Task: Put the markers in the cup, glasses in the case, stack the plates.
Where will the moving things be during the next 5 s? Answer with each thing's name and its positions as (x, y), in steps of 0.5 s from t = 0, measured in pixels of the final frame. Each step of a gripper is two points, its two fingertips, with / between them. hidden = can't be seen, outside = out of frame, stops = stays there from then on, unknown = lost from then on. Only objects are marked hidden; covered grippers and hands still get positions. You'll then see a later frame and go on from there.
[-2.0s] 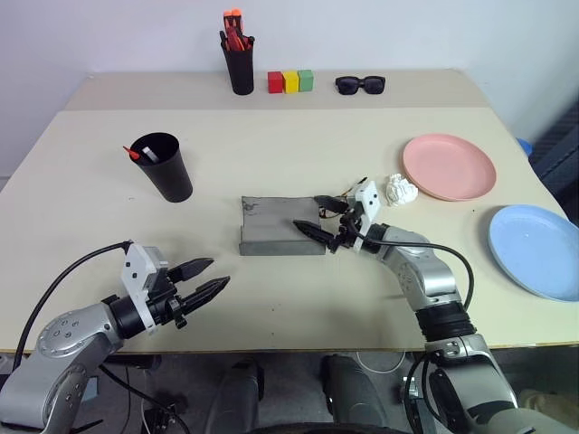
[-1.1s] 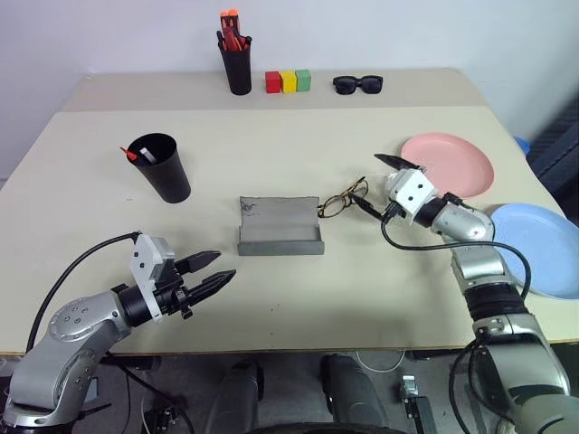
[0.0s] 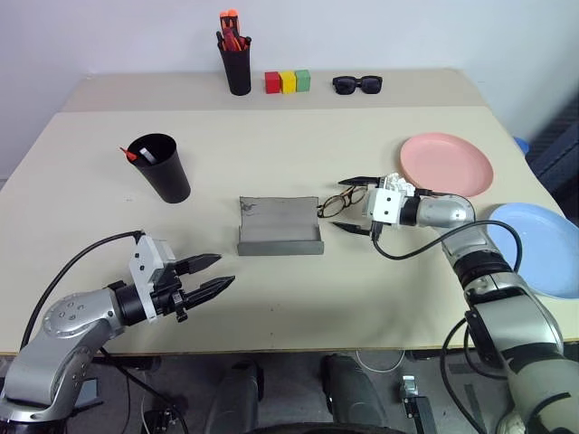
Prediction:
tortoiseshell eyeglasses: (344, 199) (346, 203) (347, 192) (386, 208) (394, 249) (385, 297) (375, 299) (374, 307) stops
left gripper: (222, 256)/(235, 277) (221, 261)/(234, 282) (220, 260)/(233, 281) (227, 259)/(240, 279) (230, 259)/(242, 281) (223, 273)/(235, 295) (222, 275)/(234, 296) (222, 276)/(235, 297) (230, 264)/(243, 285) (246, 245)/(258, 266) (250, 243)/(261, 264)
right gripper: (337, 183)/(329, 222) (331, 193)/(330, 208) (334, 196)/(334, 200) (377, 200)/(376, 205) (385, 231)/(385, 237) (372, 279)/(371, 287) (361, 283)/(360, 290) (345, 267)/(357, 288) (346, 250)/(366, 282) (366, 222)/(351, 261) (369, 239)/(352, 281)

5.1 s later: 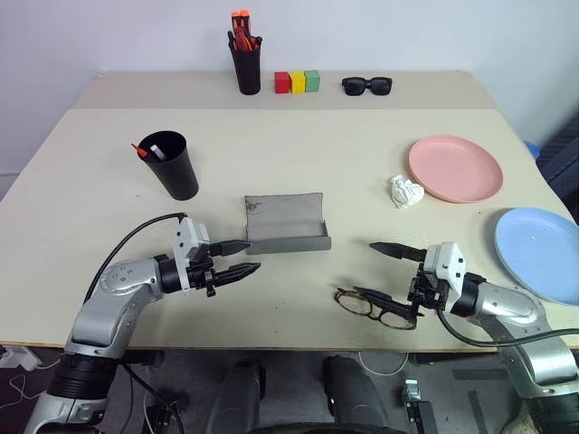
tortoiseshell eyeglasses: (377, 308) (377, 308) (382, 303) (388, 296) (388, 296) (388, 296) (388, 296) (387, 297) (384, 300) (386, 297) (387, 295)
left gripper: (251, 243)/(261, 264) (252, 247)/(261, 268) (249, 246)/(259, 266) (248, 245)/(259, 266) (254, 245)/(263, 266) (269, 242)/(276, 264) (278, 241)/(283, 264) (279, 244)/(285, 267) (274, 248)/(280, 271) (270, 246)/(277, 269) (268, 246)/(275, 269)
right gripper: (369, 244)/(353, 287) (354, 250)/(343, 294) (365, 229)/(348, 269) (386, 180)/(358, 214) (395, 210)/(367, 243) (405, 256)/(378, 288) (406, 271)/(379, 303) (399, 278)/(376, 308) (385, 286)/(376, 301) (378, 284)/(377, 288) (384, 281)/(383, 285)

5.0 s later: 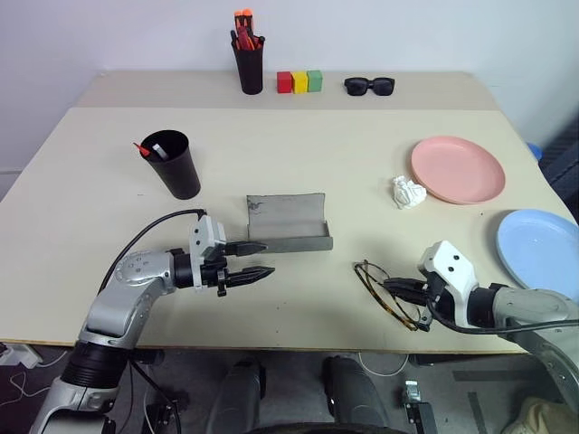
tortoiseshell eyeglasses: (387, 295) (388, 293) (388, 293) (385, 296) (386, 287) (391, 281) (389, 280) (388, 279) (385, 278) (373, 271) (372, 271)
left gripper: (268, 246)/(275, 269) (269, 245)/(276, 268) (264, 274)/(263, 302) (266, 282)/(261, 312) (267, 277)/(265, 307) (262, 279)/(263, 310) (263, 275)/(264, 306) (265, 275)/(266, 304) (263, 278)/(264, 307) stops
right gripper: (384, 281)/(383, 285) (395, 278)/(375, 313) (392, 275)/(372, 310) (384, 283)/(377, 295) (377, 267)/(376, 272) (375, 243)/(375, 246) (406, 268)/(406, 271) (427, 290)/(427, 293) (411, 298)/(411, 301) (365, 277)/(365, 282) (372, 269)/(372, 273)

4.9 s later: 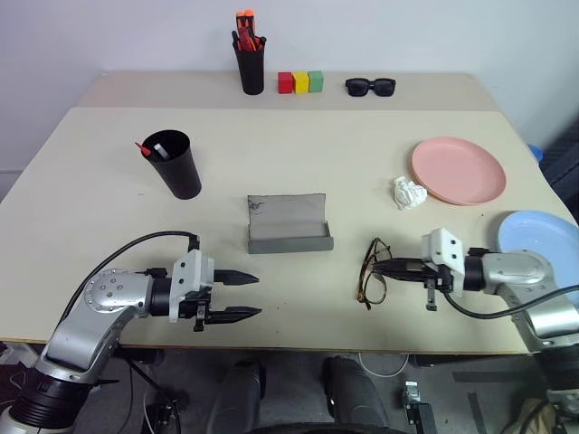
tortoiseshell eyeglasses: (373, 271) (371, 270) (365, 262) (363, 256) (362, 254) (362, 254) (362, 254) (362, 254) (351, 246) stops
right gripper: (372, 265)/(372, 269) (370, 285)/(370, 289) (356, 293)/(356, 297) (336, 257)/(336, 261) (365, 236)/(367, 251) (344, 222)/(355, 264) (356, 225)/(373, 266) (347, 232)/(364, 272) (356, 242)/(356, 251) stops

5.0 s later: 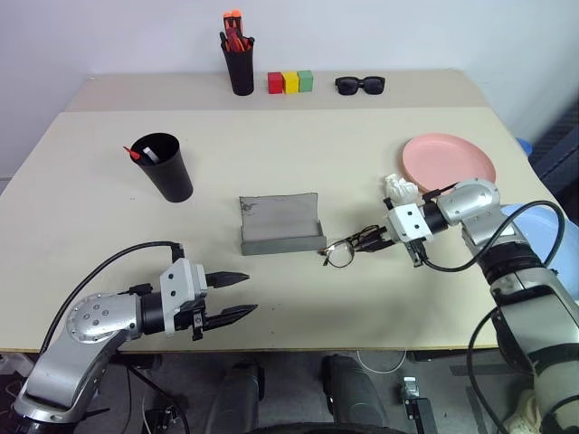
tortoiseshell eyeglasses: (351, 246) (352, 249) (350, 235) (354, 221) (356, 218) (356, 217) (356, 216) (358, 207) (335, 200) (299, 188) (280, 183)
gray glasses case: (281, 224) (281, 224) (276, 216) (272, 207) stops
left gripper: (250, 277)/(258, 305) (253, 278)/(261, 307) (254, 274)/(262, 303) (254, 274)/(262, 302) (253, 273)/(261, 301) (251, 274)/(260, 302) (250, 274)/(258, 303) (249, 274)/(257, 302) (246, 272)/(256, 299) (242, 269)/(254, 294) (244, 264)/(259, 287)
right gripper: (356, 243)/(356, 250) (323, 263)/(324, 268) (312, 237)/(313, 241) (322, 207)/(323, 212) (343, 201)/(342, 208) (349, 203)/(347, 214) (356, 206)/(353, 220) (356, 205)/(354, 211) (334, 200)/(334, 205) (301, 190)/(301, 195) (284, 188)/(285, 193)

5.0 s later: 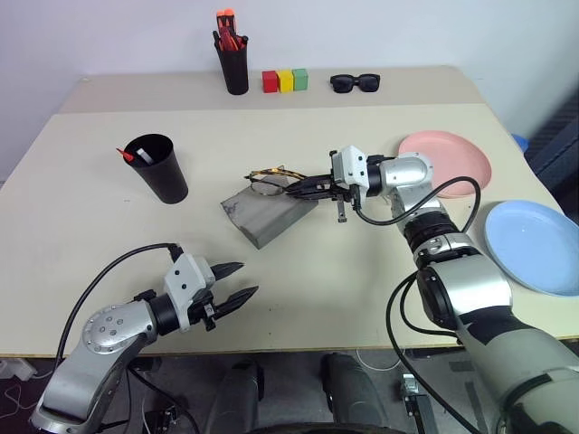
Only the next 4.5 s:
tortoiseshell eyeglasses: (280, 183) (273, 176) (276, 176) (287, 169) (292, 166) (298, 164) (299, 164) (311, 167) (317, 170) (316, 174)
gray glasses case: (268, 207) (268, 207) (268, 207) (268, 207) (253, 196) (235, 182) (235, 182) (235, 182) (246, 197) (263, 222)
left gripper: (244, 264)/(259, 287) (244, 250)/(261, 269) (240, 238)/(257, 256) (244, 232)/(261, 251) (246, 215)/(263, 234) (244, 203)/(261, 223) (237, 193)/(254, 211) (231, 197)/(247, 212) (237, 212)/(248, 231) (247, 234)/(252, 258)
right gripper: (284, 188)/(285, 193) (278, 183)/(280, 188) (280, 182)/(281, 187) (289, 175)/(291, 181) (295, 173)/(296, 178) (299, 171)/(300, 176) (301, 171)/(302, 176) (312, 175)/(312, 180) (317, 177)/(318, 182) (316, 180)/(316, 186)

